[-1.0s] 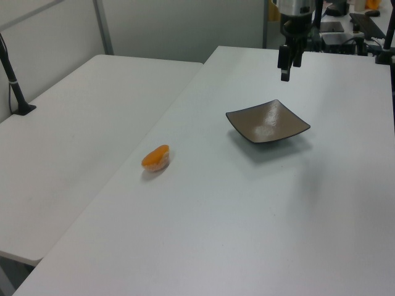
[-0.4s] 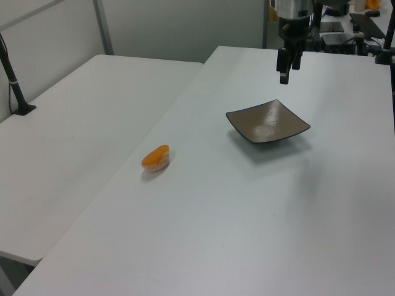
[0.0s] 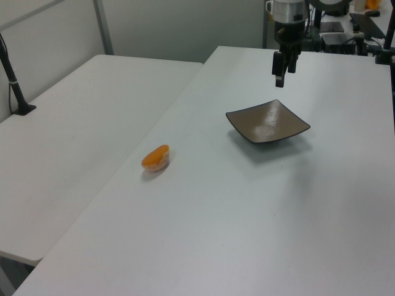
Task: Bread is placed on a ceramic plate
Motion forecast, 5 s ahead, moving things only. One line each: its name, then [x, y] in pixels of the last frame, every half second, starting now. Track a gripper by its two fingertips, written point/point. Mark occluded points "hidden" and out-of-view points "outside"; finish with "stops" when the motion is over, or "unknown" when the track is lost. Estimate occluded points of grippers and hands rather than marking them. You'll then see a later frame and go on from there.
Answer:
orange bread roll: [156, 158] [156, 158] [156, 158] [156, 158] [156, 158] [156, 158] [156, 158] [156, 159] [156, 160] [156, 143] [180, 119]
gripper: [290, 73]/[279, 86] [266, 87]/[246, 95] [231, 108]/[204, 108] [200, 124]/[174, 116] [186, 144]/[162, 134] [180, 146]/[157, 135] [175, 155]/[153, 144] [173, 159]/[153, 150] [164, 159]/[157, 156] [163, 148]/[157, 145] [183, 114]/[178, 112]

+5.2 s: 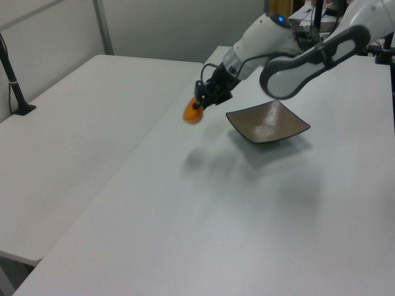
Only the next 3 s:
orange bread roll: [193, 110] [240, 114] [262, 120] [267, 128] stops
gripper: [199, 109]/[193, 108] [248, 110]/[243, 111] [267, 113]/[263, 115] [275, 111]/[259, 117] [274, 98]/[257, 104] [291, 84]/[283, 96] [298, 70]/[293, 83]

